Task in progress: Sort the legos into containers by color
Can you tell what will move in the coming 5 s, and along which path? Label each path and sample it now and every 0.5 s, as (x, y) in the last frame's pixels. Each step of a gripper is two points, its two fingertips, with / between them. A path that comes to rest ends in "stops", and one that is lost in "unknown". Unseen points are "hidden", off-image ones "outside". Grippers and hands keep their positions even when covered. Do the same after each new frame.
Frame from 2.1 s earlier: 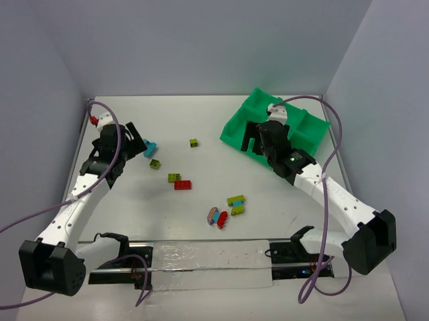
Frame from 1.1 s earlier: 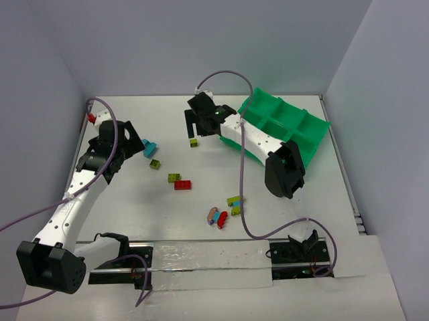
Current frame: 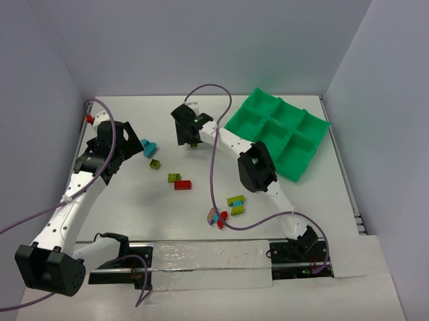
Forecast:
small lime square brick: (194, 142) (194, 142) hidden hidden hidden (245, 132) hidden hidden hidden hidden (245, 133)
robot's left gripper: (114, 155)/(136, 144) (113, 155)/(135, 144) (113, 155)/(135, 144) (113, 155)/(135, 144) (114, 157)/(135, 145) (119, 158)/(139, 147) (142, 172)/(155, 160) (150, 171)/(161, 159) (154, 167)/(159, 162) (183, 145)/(190, 142) (234, 116)/(241, 115)
robot's right gripper: (185, 143)/(201, 141) (187, 145)/(197, 144) (193, 136)/(200, 135) (228, 117)/(236, 118) (238, 121)/(246, 121) (234, 121)/(252, 123) (224, 119)/(243, 120) (230, 122)/(250, 124) (231, 129)/(251, 131) (242, 131)/(263, 133) (283, 138)/(305, 145)

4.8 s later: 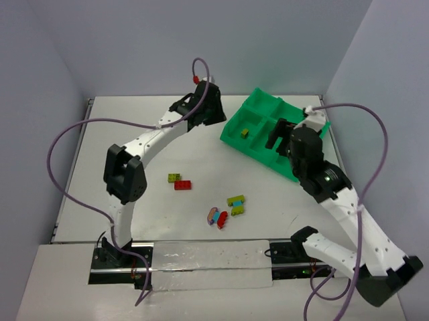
lime stepped brick: (174, 178) (174, 178) (174, 178) (174, 178) hidden (174, 178) (174, 179) hidden hidden hidden (245, 127)
robot's left gripper: (218, 120)/(226, 118) (239, 116)/(245, 115) (231, 119)/(248, 115) (184, 148)/(200, 145) (162, 181)/(184, 177) (161, 178)/(179, 175) (166, 179)/(181, 176) (172, 170)/(183, 168) (208, 123)/(219, 121) (230, 117)/(241, 116) (232, 121)/(249, 120)
robot's right gripper: (270, 133)/(292, 138) (293, 142)/(315, 149) (291, 144)/(313, 152) (281, 146)/(303, 153) (275, 148)/(296, 154) (274, 148)/(295, 154) (273, 148)/(295, 154) (274, 148)/(295, 154) (282, 146)/(303, 153) (284, 146)/(305, 154) (280, 146)/(302, 154)

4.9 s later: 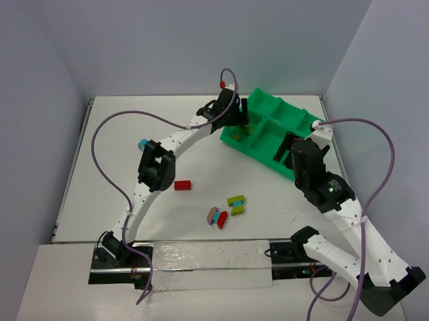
blue rounded brick: (144, 145) hidden hidden (144, 145) (144, 145) (145, 144) (165, 125) (192, 116) (194, 116) stops
blue rectangular brick: hidden hidden hidden (150, 150) (150, 150) (150, 150) (171, 131) (197, 120) (199, 122) stops
robot's left gripper: (232, 121)/(248, 120) (212, 123)/(231, 122) (140, 139)/(159, 132) (131, 151)/(146, 140) (138, 149)/(151, 139) (142, 145)/(147, 141) (154, 136)/(160, 132) (187, 116)/(190, 111) (194, 118)/(197, 112) stops
robot's right gripper: (281, 146)/(303, 154) (278, 143)/(300, 150) (273, 137)/(295, 144) (265, 129)/(287, 135) (263, 127)/(285, 133) (261, 126)/(283, 131) (241, 129)/(263, 130) (212, 138)/(230, 136) (199, 127)/(216, 125) (198, 123)/(209, 122) (195, 122)/(207, 121)

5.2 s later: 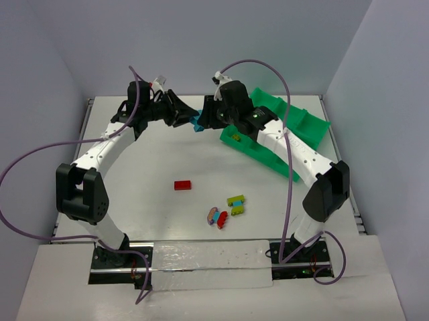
blue rounded brick: (196, 118) (197, 119) (201, 118) (209, 121) (223, 120) (252, 123) (260, 126) (267, 140) stops
blue rectangular brick: (201, 124) (207, 133) (233, 148) (268, 134) (272, 133) stops
robot's left gripper: (196, 118)/(199, 113) (195, 123)/(199, 118) (194, 117)/(197, 112) (203, 121)/(207, 117) (217, 119)/(221, 115) (245, 122)/(250, 119) (256, 126)/(262, 124) (261, 127)/(274, 122) (217, 106)/(233, 102) (141, 157)/(157, 147) (120, 147)/(136, 134)
robot's right gripper: (198, 122)/(205, 121) (200, 129)/(208, 128) (238, 139)/(246, 139) (270, 128)/(278, 131) (264, 122)/(280, 127) (286, 116)/(302, 125) (299, 135)/(315, 145) (297, 140)/(314, 150) (261, 151)/(279, 156) (195, 190)/(208, 178) (182, 190)/(187, 173)

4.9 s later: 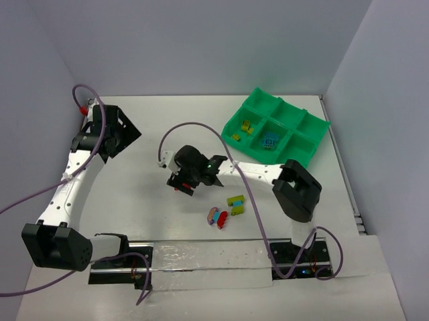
red rectangular brick: (182, 185) (182, 185) (184, 184) (229, 144) (283, 148) (292, 153) (298, 154) stops
robot's right gripper: (183, 189)/(190, 171) (178, 190)/(182, 175) (183, 187)/(186, 180) (207, 152)/(213, 147) (286, 144)/(293, 148) (289, 143)/(304, 152) (262, 141)/(279, 145) (238, 194)/(256, 194) (236, 202)/(254, 204) (231, 205)/(244, 204) (227, 202)/(239, 201)

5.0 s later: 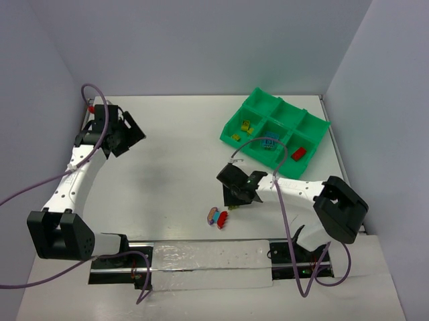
long lime brick: hidden hidden (202, 167) (200, 166) (198, 163) (196, 161) (202, 151) (224, 123) (243, 124) stops
lime and blue brick stack: (233, 203) hidden hidden hidden hidden hidden (227, 189) (247, 194) (254, 192) (253, 190) (250, 185)
robot's left gripper: (128, 148)/(144, 137) (171, 154)/(183, 148) (186, 159)/(195, 152) (197, 166)/(206, 160) (200, 170)/(206, 165) (201, 169)/(205, 166) (190, 161)/(194, 158) (212, 124)/(217, 121) (244, 126)/(249, 124) (240, 127)/(245, 125) (236, 127)/(242, 126)
robot's right gripper: (227, 202)/(239, 201) (207, 176)/(218, 174) (202, 176)/(213, 173) (201, 175)/(212, 172) (201, 175)/(212, 172) (202, 176)/(213, 173) (221, 189)/(232, 187) (242, 191)/(254, 191) (253, 188)/(264, 191) (251, 189)/(262, 190) (248, 182)/(259, 183)

